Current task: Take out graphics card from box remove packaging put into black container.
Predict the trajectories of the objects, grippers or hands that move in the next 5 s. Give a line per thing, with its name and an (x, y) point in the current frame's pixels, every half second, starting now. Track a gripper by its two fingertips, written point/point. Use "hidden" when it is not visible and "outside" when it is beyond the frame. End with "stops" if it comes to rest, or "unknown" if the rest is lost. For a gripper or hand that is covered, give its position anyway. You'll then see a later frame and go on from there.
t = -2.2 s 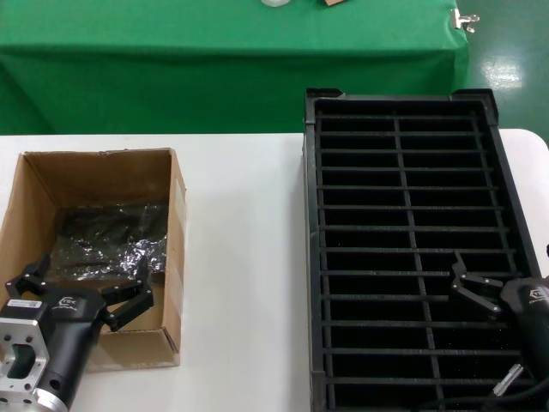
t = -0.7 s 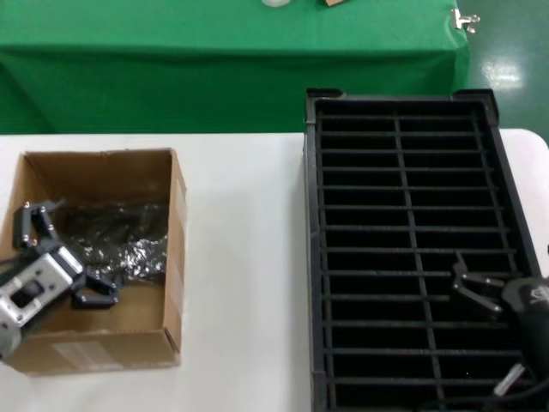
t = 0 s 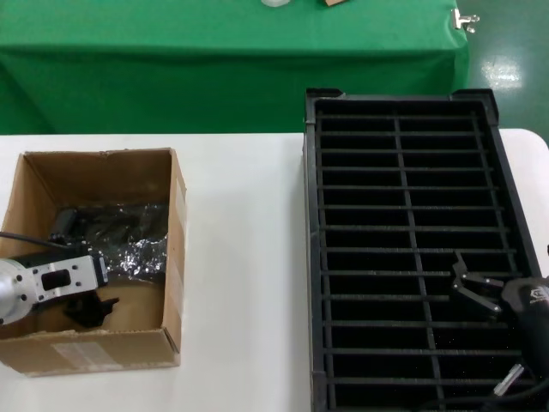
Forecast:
graphics card: (103, 241) (103, 241) (103, 241) (103, 242) (103, 243) (99, 239) (94, 235) (90, 231) (73, 189) (128, 195) (198, 212)
translucent anti-static bag: (110, 242) (110, 242) (110, 242) (109, 242) (109, 243) (106, 237) (104, 232) (101, 227) (91, 181) (146, 188) (214, 207)
robot's left gripper: (97, 224)/(115, 300) (92, 231)/(105, 302) (96, 229)/(110, 292) (100, 245)/(107, 284) (106, 261)/(109, 276) (105, 254)/(106, 259) (92, 234)/(93, 239) (69, 209)/(70, 214) (51, 166)/(53, 171) (110, 165)/(112, 171) (179, 186)/(181, 191)

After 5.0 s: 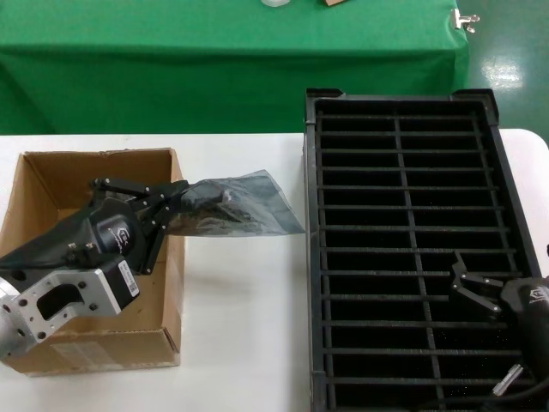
robot's right gripper: (456, 255)/outside (428, 247)/(518, 227) (324, 255)/(397, 206) (301, 246)/(352, 197) (289, 214)/(314, 190) (281, 218)/(288, 211) (271, 229)/(274, 225) (276, 217)/(279, 213) (302, 201)/(305, 197) (292, 208)/(295, 204) (276, 221)/(279, 216)

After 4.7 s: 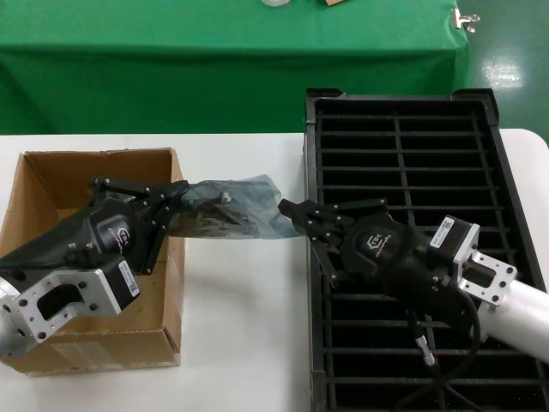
translucent anti-static bag: (212, 209) (210, 211) (209, 212) (209, 211) (207, 214) (208, 212) (207, 214) (206, 209) (202, 214) (199, 218) (198, 219)
robot's right gripper: (284, 212)/(287, 208) (272, 222)/(274, 217) (258, 233)/(260, 229) (266, 223)/(268, 218) (257, 240)/(258, 236) (265, 219)/(266, 215) (253, 234)/(254, 230) (254, 213)/(255, 209) (241, 226)/(243, 222) (235, 235)/(236, 230) (231, 240)/(234, 232)

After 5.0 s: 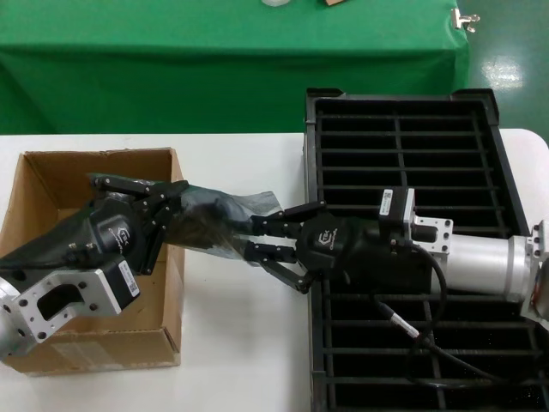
graphics card: (192, 221) (194, 214) (194, 212) (192, 213) (191, 214) (209, 214) (233, 213) (257, 211) (339, 226) (407, 270) (404, 315)
translucent anti-static bag: (198, 219) (201, 214) (201, 213) (201, 215) (200, 217) (204, 215) (209, 212) (213, 208) (214, 199) (219, 191) (219, 190)
robot's right gripper: (231, 240)/(234, 232) (228, 234)/(236, 215) (241, 224)/(246, 213) (234, 229)/(241, 210) (223, 240)/(235, 211) (225, 231)/(231, 218) (234, 227)/(238, 217) (294, 224)/(298, 213) (404, 223)/(407, 210) (450, 276)/(449, 262) (429, 316)/(426, 303)

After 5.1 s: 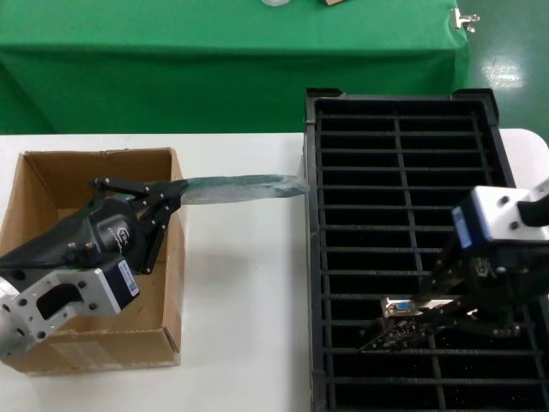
graphics card: (403, 324) (402, 318) (402, 312) (404, 309) (405, 321) (406, 320) (406, 320) (405, 320) (404, 317) (400, 320) (393, 319)
robot's right gripper: (426, 317)/(423, 304) (419, 309)/(416, 296) (423, 303)/(419, 291) (425, 293)/(421, 281) (426, 322)/(422, 309) (421, 315)/(417, 303) (428, 304)/(424, 292) (429, 314)/(426, 301) (430, 310)/(427, 298) (419, 321)/(416, 308) (393, 316)/(390, 304)

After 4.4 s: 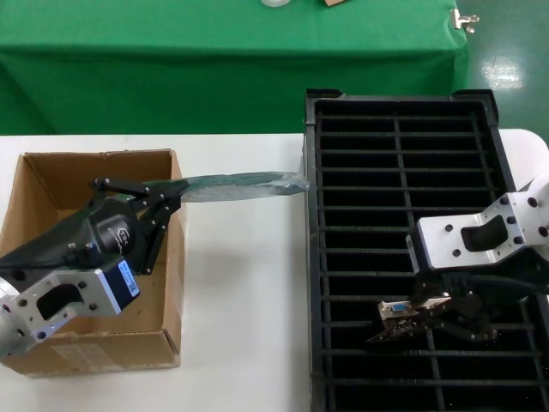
graphics card: (401, 320) (394, 319) (387, 318) (392, 318) (397, 315) (396, 305) (393, 303) (391, 315) (389, 322) (396, 323) (379, 327)
black slotted container: (419, 259) (419, 259) (419, 259) (419, 258) (419, 256) (418, 249) stops
robot's right gripper: (424, 320)/(420, 307) (398, 318)/(395, 306) (387, 306)/(385, 294) (395, 310)/(394, 298) (403, 304)/(402, 291) (401, 289)/(400, 277) (399, 288)/(397, 276) (397, 301)/(396, 289) (395, 316)/(394, 304) (391, 314)/(389, 301) (389, 322)/(385, 294)

